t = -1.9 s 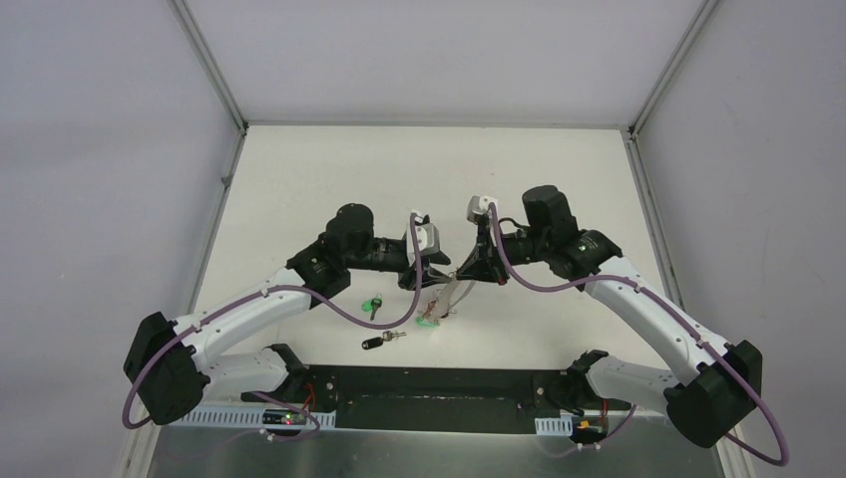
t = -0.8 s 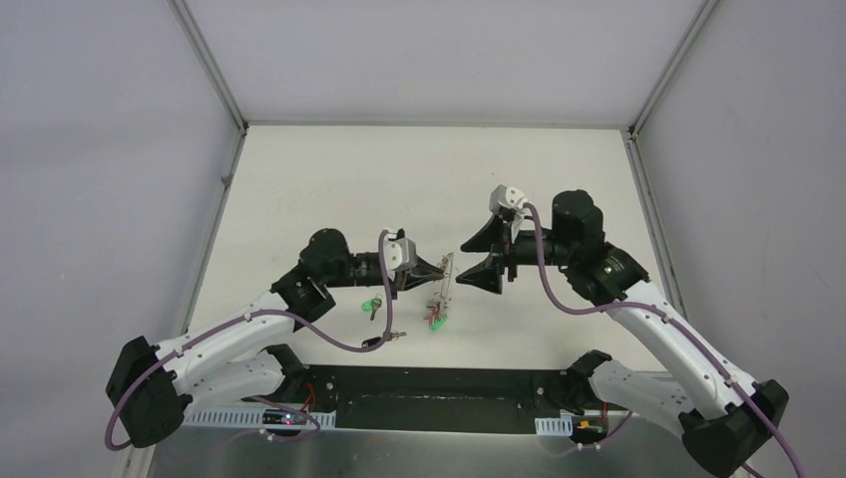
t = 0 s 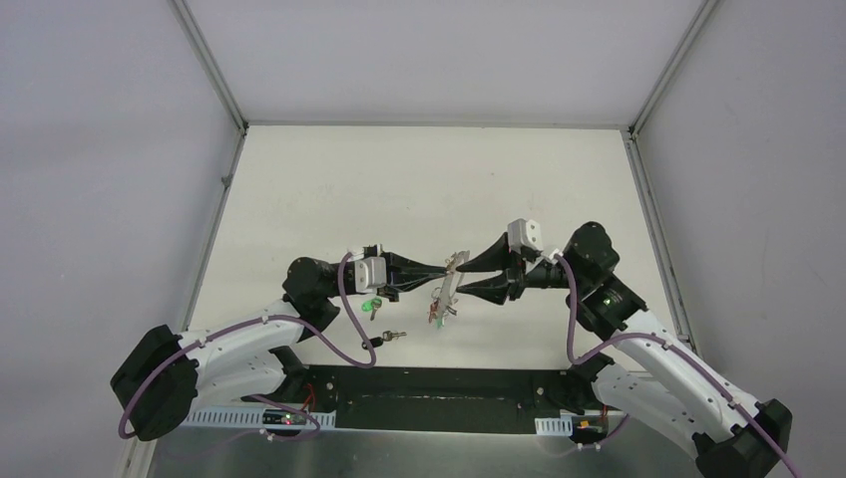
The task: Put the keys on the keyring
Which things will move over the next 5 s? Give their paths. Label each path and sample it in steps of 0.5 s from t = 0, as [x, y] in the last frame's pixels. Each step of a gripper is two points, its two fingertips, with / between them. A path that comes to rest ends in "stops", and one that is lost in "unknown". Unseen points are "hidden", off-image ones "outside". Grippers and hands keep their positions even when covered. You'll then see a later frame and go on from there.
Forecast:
large metal keyring with tagged keys: [448, 287] [447, 293] [447, 297] [461, 301] [461, 301] [460, 302] [460, 302] [459, 301] [454, 293] [449, 284] [445, 286]
robot's left gripper: [446, 271]/[446, 271] [446, 274]/[446, 274] [441, 257]/[442, 284] [446, 272]/[446, 287] [460, 286]/[460, 294] [454, 280]/[455, 290] [456, 278]/[457, 288] [460, 285]/[460, 285] [449, 284]/[449, 284] [447, 267]/[447, 267] [444, 262]/[444, 262]

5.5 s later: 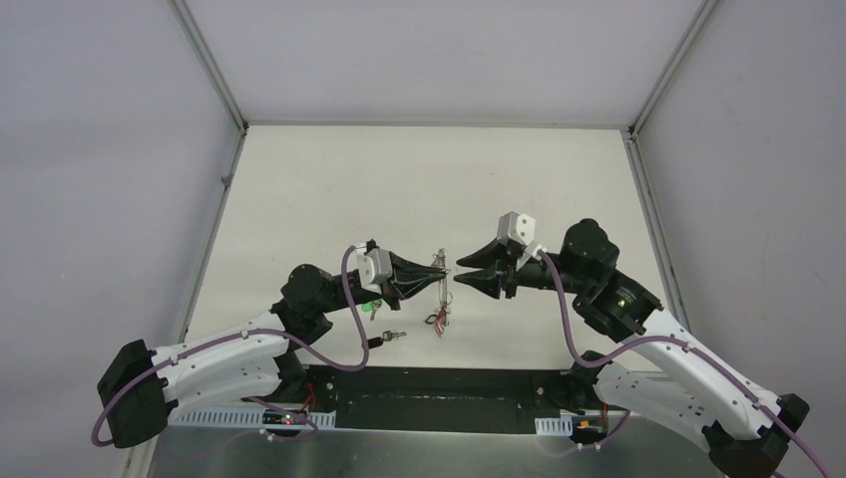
large metal keyring with tagged keys: [442, 288] [447, 292] [451, 294] [439, 302] [445, 300] [451, 303] [452, 305] [447, 305] [437, 298] stops
robot's left gripper: [444, 271]/[444, 271] [445, 278]/[445, 278] [445, 280]/[445, 280] [434, 270]/[437, 292] [444, 278]/[446, 295] [449, 285]/[450, 296] [453, 285]/[453, 291] [451, 286]/[451, 286] [437, 280]/[437, 280] stops
robot's right gripper: [454, 276]/[456, 263] [450, 281]/[451, 271] [445, 281]/[445, 280] [446, 286]/[446, 286] [451, 282]/[452, 282] [453, 290]/[453, 289] [451, 290]/[451, 290] [450, 291]/[450, 286] [455, 293]/[457, 271] [445, 285]/[445, 274] [437, 285]/[436, 280]

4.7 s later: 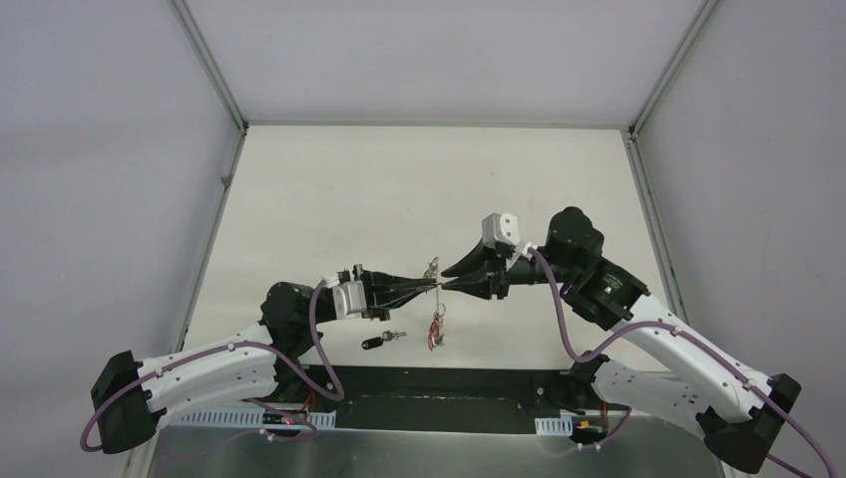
large metal keyring with tagged keys: [436, 298] [434, 293] [435, 296] [433, 302] [434, 310] [451, 320] [451, 321] [451, 312] [451, 306] stops
robot's left gripper: [434, 281]/[434, 281] [433, 280]/[433, 280] [431, 280]/[431, 280] [431, 281]/[431, 282] [414, 260]/[424, 307] [398, 263]/[410, 310] [399, 264]/[411, 311] [424, 276]/[428, 312] [444, 284]/[445, 298] [451, 289]/[451, 296] [455, 292]/[455, 293]
robot's right gripper: [441, 285]/[441, 275] [435, 282]/[435, 281] [435, 287]/[434, 282] [433, 285]/[433, 284] [436, 293]/[436, 292] [454, 308]/[454, 308] [456, 310]/[456, 310] [457, 307]/[456, 306] [455, 296]/[455, 295] stops

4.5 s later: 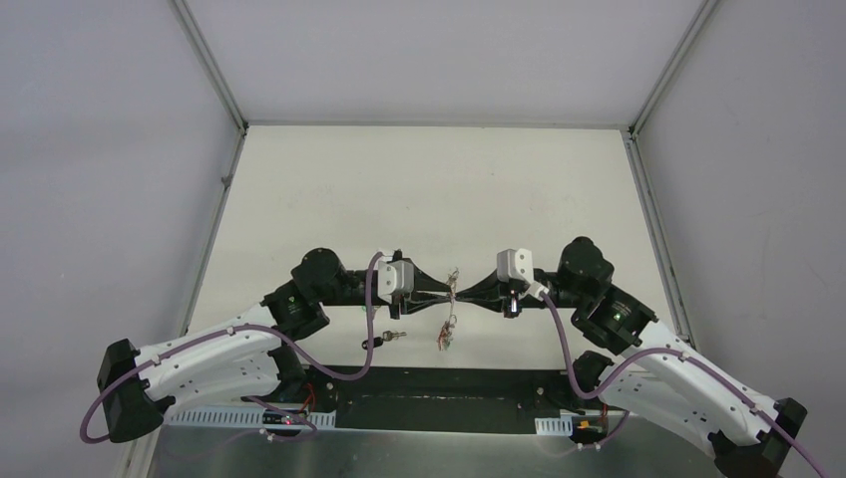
large metal keyring with tagged keys: [451, 305] [451, 305] [447, 309] [437, 313] [431, 310] [429, 308] [428, 301] [427, 296] stops
robot's left gripper: [452, 289]/[452, 295] [454, 292]/[454, 293] [453, 293]/[453, 293] [434, 300]/[434, 300] [428, 300]/[428, 300] [428, 293]/[428, 293] [431, 278]/[431, 278] [428, 278]/[428, 278] stops
robot's right gripper: [455, 296]/[455, 296] [454, 296]/[454, 295] [455, 297]/[455, 294] [465, 319]/[466, 268] [466, 319]/[468, 264] [462, 314]/[466, 260] [461, 278]/[482, 240] [455, 292]/[468, 255] [446, 280]/[463, 263] [434, 298]/[443, 302] [430, 299]/[432, 301]

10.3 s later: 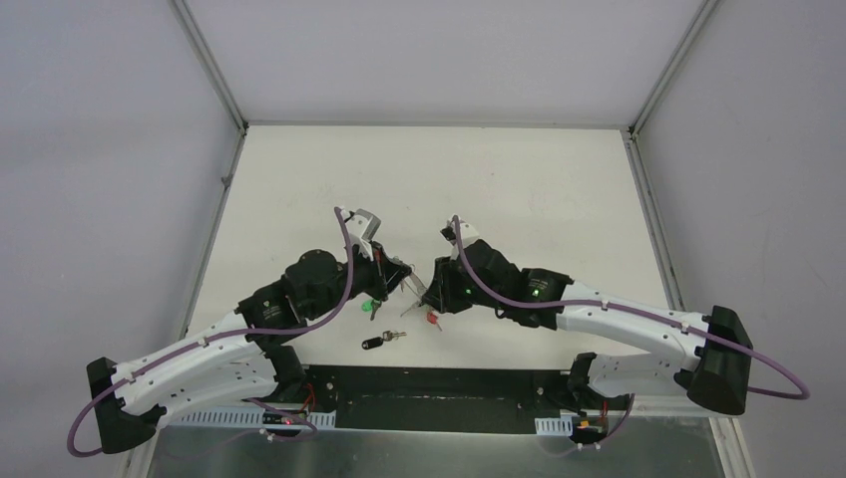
large metal keyring with tagged keys: [414, 285] [411, 288] [402, 281] [404, 284] [406, 284] [405, 283] [400, 283] [422, 295] [438, 293] stops
robot's left gripper: [411, 265]/[411, 265] [406, 264]/[406, 264] [396, 258]/[396, 258] [399, 260]/[399, 260] [401, 259]/[401, 259] [401, 259]/[401, 259] [401, 259]/[401, 259] [395, 258]/[404, 258] [388, 254]/[415, 266] [421, 269]/[429, 301] [438, 286]/[439, 299]
robot's right gripper: [425, 297]/[432, 295] [427, 288]/[448, 282] [437, 296]/[453, 295] [431, 310]/[442, 297] [423, 303]/[433, 290] [421, 294]/[424, 290] [417, 292]/[417, 291] [423, 289]/[423, 289] [439, 266]/[439, 266] [444, 274]/[444, 273] [443, 287]/[443, 287]

